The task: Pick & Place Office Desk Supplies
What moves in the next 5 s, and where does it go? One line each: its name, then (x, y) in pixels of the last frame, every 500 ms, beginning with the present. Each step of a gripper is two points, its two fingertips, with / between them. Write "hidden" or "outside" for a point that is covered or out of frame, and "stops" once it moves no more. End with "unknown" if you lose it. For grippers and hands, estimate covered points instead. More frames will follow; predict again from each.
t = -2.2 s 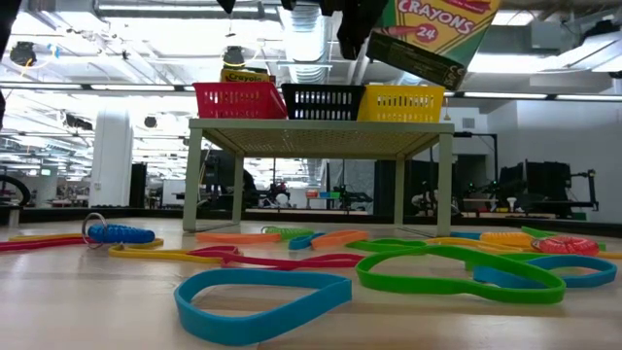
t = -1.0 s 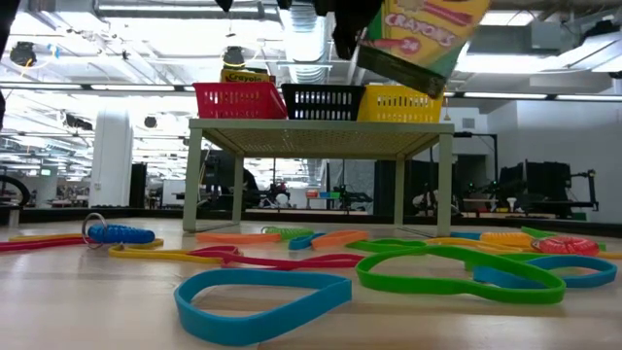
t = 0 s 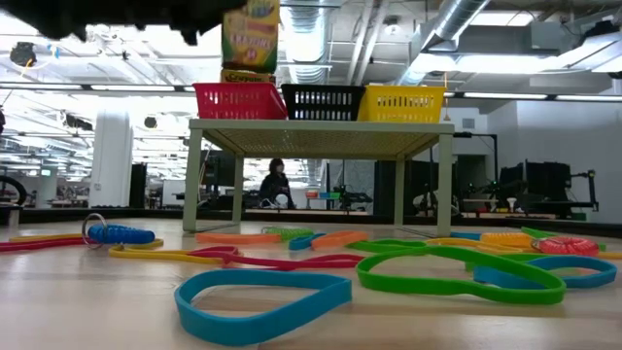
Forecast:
Crayola crayon box: (251, 32) (245, 47) (246, 52) (243, 74) (240, 82) stops
robot's left gripper: (245, 3)/outside (241, 22)/(241, 17) (242, 27)/(243, 23) (244, 51)/(244, 48) (239, 63)/(239, 59) (238, 69)/(239, 64) (238, 68)/(241, 60) (224, 32)/(227, 19) outside outside outside
robot's right gripper: outside outside outside outside outside outside outside outside outside outside/(538, 20) outside/(517, 20)

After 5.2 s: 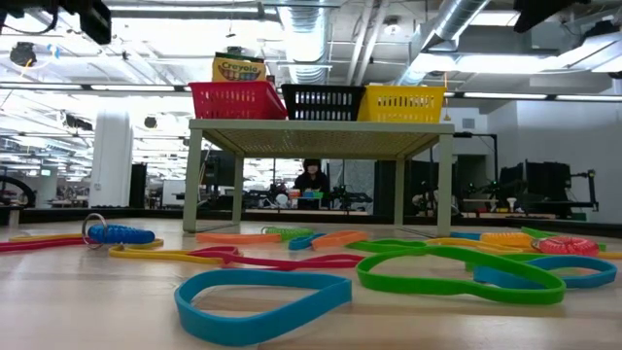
yellow rubber band: (58, 237) (58, 237) (58, 237) (58, 237) (58, 237) (58, 237) (99, 212) (226, 144) hidden (320, 63) (323, 69)
robot's left gripper: outside (167, 23)/(167, 23) (153, 112)/(152, 110) (141, 172)/(133, 173) (125, 220)/(109, 222) (110, 235)/(106, 236) (154, 187)/(154, 187) (240, 57)/(240, 57) outside (308, 2)/(308, 2) (325, 29)/(325, 29)
robot's right gripper: (517, 12)/(517, 32) outside/(515, 16) (525, 21)/(522, 39) (528, 25)/(525, 45) (528, 23)/(525, 44) (527, 21)/(524, 43) (524, 9)/(520, 34) (513, 1)/(509, 28) (504, 9)/(502, 33) stops

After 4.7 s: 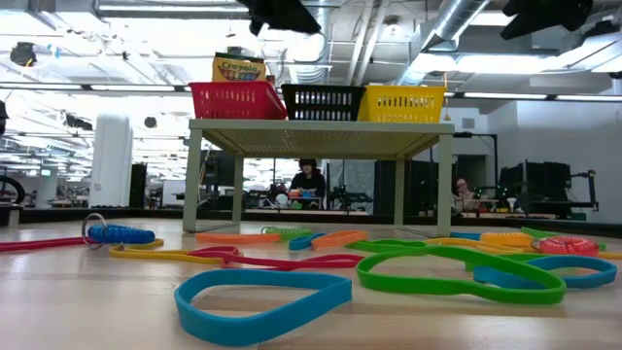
red rubber band: (41, 244) (41, 244) (41, 244) (41, 244) (41, 244) (41, 244) (41, 244) (41, 244) (96, 194) (152, 144) hidden
robot's left gripper: (317, 27)/(317, 27) (326, 25)/(328, 23) (288, 24)/(291, 17) (162, 56)/(153, 44) (139, 135)/(131, 132) (75, 201)/(67, 198) (59, 244)/(45, 253) (33, 252)/(32, 252) (103, 151)/(103, 150) (217, 15)/(217, 15) outside
robot's right gripper: (506, 13)/(503, 35) (506, 13)/(503, 35) (513, 12)/(508, 36) (511, 23)/(506, 44) (513, 24)/(508, 47) stops

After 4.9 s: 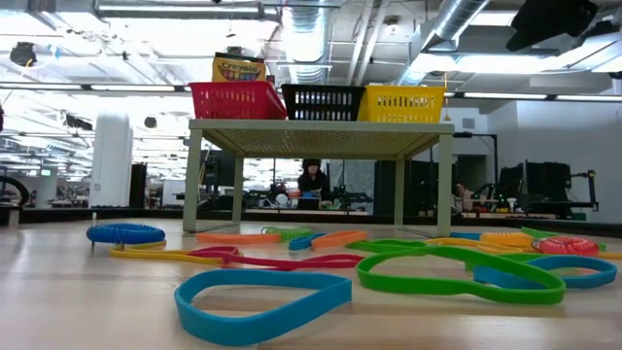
red rubber band: hidden (303, 34) (315, 65) hidden hidden hidden hidden hidden hidden hidden hidden
robot's left gripper: outside (307, 3)/(307, 3) (319, 47)/(319, 47) (315, 50)/(318, 48) (226, 38)/(215, 19) (109, 112)/(73, 94) (54, 176)/(3, 165) outside outside outside outside
robot's right gripper: (515, 27)/(509, 48) (515, 28)/(509, 49) (516, 29)/(510, 50) (516, 29)/(510, 49) (515, 29)/(510, 49) (514, 28)/(508, 48) (513, 48)/(508, 64) (520, 45)/(512, 62) (521, 46)/(513, 63) stops

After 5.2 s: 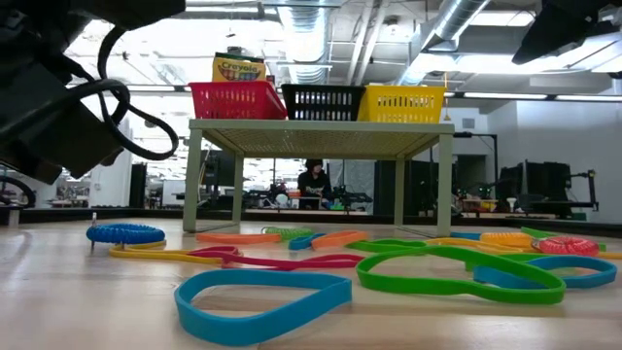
red rubber band: hidden (35, 237) (24, 224) hidden (321, 31) (314, 65) hidden hidden hidden hidden hidden
robot's left gripper: outside (57, 205)/(57, 205) (44, 150)/(44, 150) outside outside (310, 32)/(310, 32) (305, 50)/(311, 38) (230, 22)/outside (111, 57)/(63, 14) (55, 176)/outside outside

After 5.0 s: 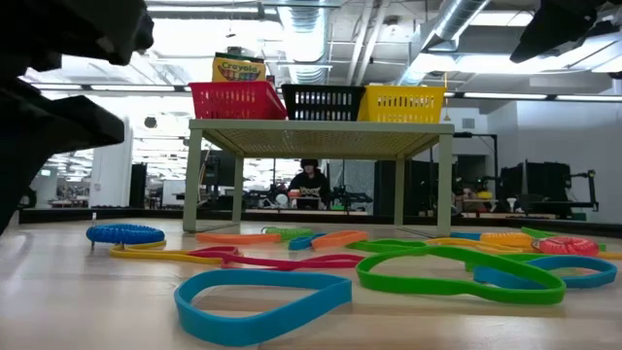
robot's left gripper: outside outside (132, 143)/(132, 143) (292, 8)/(292, 7) (315, 13)/(315, 13) (315, 28)/(315, 28) (317, 40)/(319, 37) (258, 5)/outside (123, 65)/(32, 9) (16, 222)/outside outside

